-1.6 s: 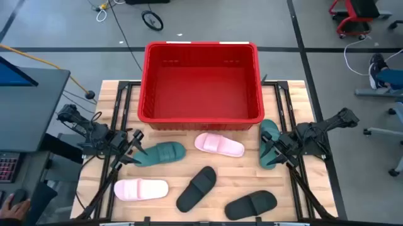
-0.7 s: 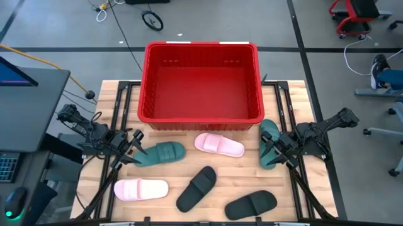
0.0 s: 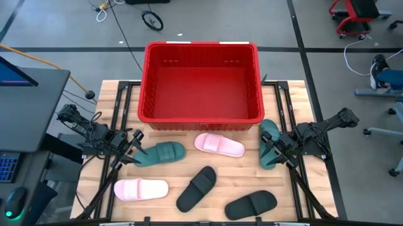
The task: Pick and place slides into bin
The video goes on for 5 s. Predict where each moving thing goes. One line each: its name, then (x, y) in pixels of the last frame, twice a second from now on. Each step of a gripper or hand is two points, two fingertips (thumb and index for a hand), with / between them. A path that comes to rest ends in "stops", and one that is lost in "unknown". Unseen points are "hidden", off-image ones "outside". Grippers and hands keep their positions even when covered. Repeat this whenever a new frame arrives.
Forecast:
green slide sandal: (269, 144) (269, 144) (269, 144) (269, 144) (269, 144) (269, 144) (269, 144) (269, 144) (269, 144) (269, 143) (269, 157)
robot's left gripper: (147, 155)/(141, 163) (147, 155)/(141, 163) (147, 155)/(142, 163) (151, 136)/(148, 144) (134, 118)/(129, 123) (130, 109)/(127, 116) (134, 106)/(131, 113) (138, 110)/(136, 117) (140, 113)/(138, 119) (143, 116)/(141, 122) (143, 117)/(141, 122)
robot's right gripper: (267, 165)/(260, 159) (267, 165)/(260, 159) (267, 165)/(260, 159) (267, 165)/(260, 159) (264, 163)/(258, 156) (313, 155)/(304, 147) (248, 193)/(242, 187) (268, 194)/(269, 186) (264, 174)/(268, 167) (268, 167)/(271, 161) (267, 182)/(267, 181)

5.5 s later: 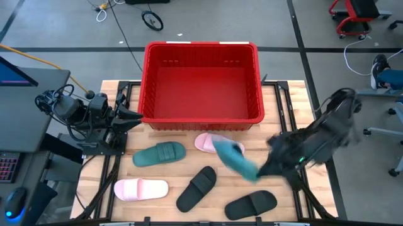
green slide sandal: (236, 159) (234, 81) hidden hidden hidden (236, 88) stops
green slide sandal: (159, 154) (159, 154) (159, 154) (159, 154) (159, 154) (159, 154) (159, 154) (159, 154) (160, 153) (164, 152) (181, 158)
robot's left gripper: (143, 117)/(141, 122) (143, 117)/(141, 121) (143, 118)/(142, 121) (145, 120)/(144, 123) (146, 121)/(145, 123) (159, 132)/(158, 136) (163, 166)/(165, 170) (156, 166)/(161, 170) (160, 160)/(166, 165) (168, 159)/(169, 160) (185, 168)/(185, 168)
robot's right gripper: (257, 173)/(257, 172) (239, 90)/(239, 89) (232, 90)/(232, 90) (235, 98)/(235, 98) (238, 99)/(240, 96) (236, 97)/(242, 91) (246, 110)/(250, 103) (240, 121)/(243, 113) (236, 124)/(240, 116) (236, 124)/(240, 116) (238, 130)/(241, 122)

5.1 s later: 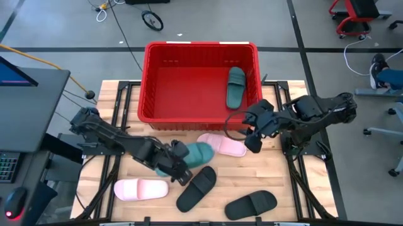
green slide sandal: (184, 159) (195, 117) (205, 75) (213, 90) (214, 87) (218, 84) stops
robot's left gripper: (187, 165)/(187, 165) (193, 98)/(193, 99) (211, 75)/(211, 75) (219, 86)/(220, 86) (220, 82)/(223, 81) (224, 78)/(229, 76) (222, 90)/(227, 89) (227, 88)/(232, 87) (232, 89)/(232, 89) (199, 83)/(193, 86) (171, 80)/(163, 83)
robot's right gripper: (239, 133)/(242, 124) (240, 143)/(243, 135) (231, 139)/(236, 132) (231, 142)/(236, 134) (233, 140)/(239, 133) (233, 140)/(239, 133) (234, 142)/(239, 135) (236, 148)/(241, 140) (236, 170)/(240, 163) (223, 162)/(228, 159) (213, 147)/(217, 144)

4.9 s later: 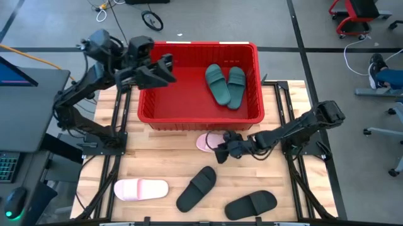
pink slide sandal: (221, 145) (221, 145) (219, 145) (222, 150) (218, 132) (211, 90) (199, 82) (197, 85) (197, 87) stops
robot's left gripper: (174, 80)/(166, 83) (167, 80)/(160, 83) (168, 80)/(161, 83) (168, 80)/(161, 83) (164, 80)/(157, 82) (166, 64)/(160, 67) (158, 54)/(153, 57) (165, 54)/(162, 56) (165, 55)/(163, 57) (167, 60)/(165, 62) (167, 70)/(165, 71)
robot's right gripper: (213, 149)/(217, 146) (217, 153)/(222, 150) (214, 150)/(218, 147) (213, 153)/(214, 152) (215, 151)/(215, 150) (208, 82)/(209, 82) (196, 76)/(196, 76) (194, 77)/(195, 77) (192, 80)/(194, 81) (189, 78)/(193, 79) (193, 85)/(198, 85)

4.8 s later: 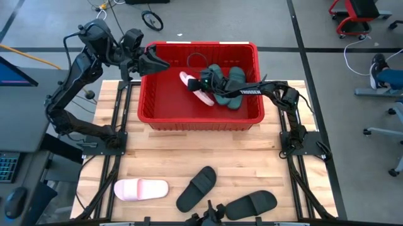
pink slide sandal: (141, 189) (141, 189) (141, 189) (141, 189) (141, 189) (141, 189) (141, 189) (141, 189) (141, 189) (157, 170) (177, 147)
robot's left gripper: (169, 66)/(167, 67) (164, 70)/(162, 72) (163, 67)/(161, 69) (149, 117)/(149, 118) (145, 151)/(148, 154) (141, 189)/(148, 191) (134, 200)/(140, 201) (126, 193)/(132, 193) (131, 188)/(138, 188) (132, 187)/(136, 187) (152, 185)/(153, 186)
robot's right gripper: (191, 82)/(196, 83) (192, 80)/(196, 80) (195, 72)/(195, 72) (195, 78)/(195, 78) (224, 99)/(224, 98) (224, 107)/(224, 107) stops

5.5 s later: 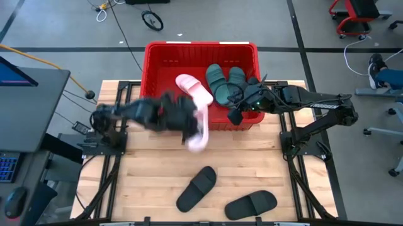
pink slide sandal: (197, 123) (177, 84) (170, 84) (164, 84) stops
hand on the left: outside outside outside (143, 211)/(139, 197) (145, 217)/(141, 202) (150, 220)/(143, 209) (151, 225)/(143, 217) outside outside outside outside
robot's left gripper: (190, 110)/(190, 111) (166, 71)/(166, 72) (163, 76)/(163, 76) (161, 73)/(160, 78) (163, 69)/(162, 78) (177, 59)/(181, 66) (177, 51)/(182, 55) (178, 45)/(182, 49) (176, 52)/(180, 55) (193, 104)/(194, 106) (188, 147)/(193, 153)
robot's right gripper: (228, 98)/(228, 98) (230, 89)/(231, 89) (237, 74)/(237, 74) (239, 70)/(239, 70) (227, 79)/(227, 79) (205, 94)/(205, 94) (194, 92)/(194, 92) (190, 81)/(190, 81) (199, 68)/(199, 68) (245, 100)/(245, 100) (259, 150)/(261, 148)

